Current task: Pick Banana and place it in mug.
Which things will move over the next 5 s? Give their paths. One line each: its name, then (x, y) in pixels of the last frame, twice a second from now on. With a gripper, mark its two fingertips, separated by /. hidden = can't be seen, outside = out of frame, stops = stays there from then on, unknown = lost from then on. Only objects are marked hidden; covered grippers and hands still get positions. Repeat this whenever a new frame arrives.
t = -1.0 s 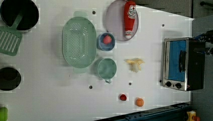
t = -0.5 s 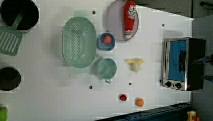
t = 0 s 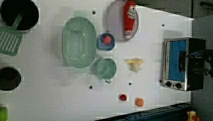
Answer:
peeled toy banana: (135, 64) (135, 64) (135, 64) (135, 64) (136, 65) (151, 58) (177, 52) (170, 54) (138, 63) (121, 63) (116, 68)
black robot gripper: (186, 56)/(193, 70) (157, 52)/(167, 59) (139, 64)/(150, 67) (132, 66)/(142, 68) (130, 68)/(137, 68) (144, 62)/(149, 63) (167, 57)/(172, 58) (159, 60)/(165, 61) (127, 69)/(133, 70) (112, 68)/(117, 69) (109, 70)/(114, 72)

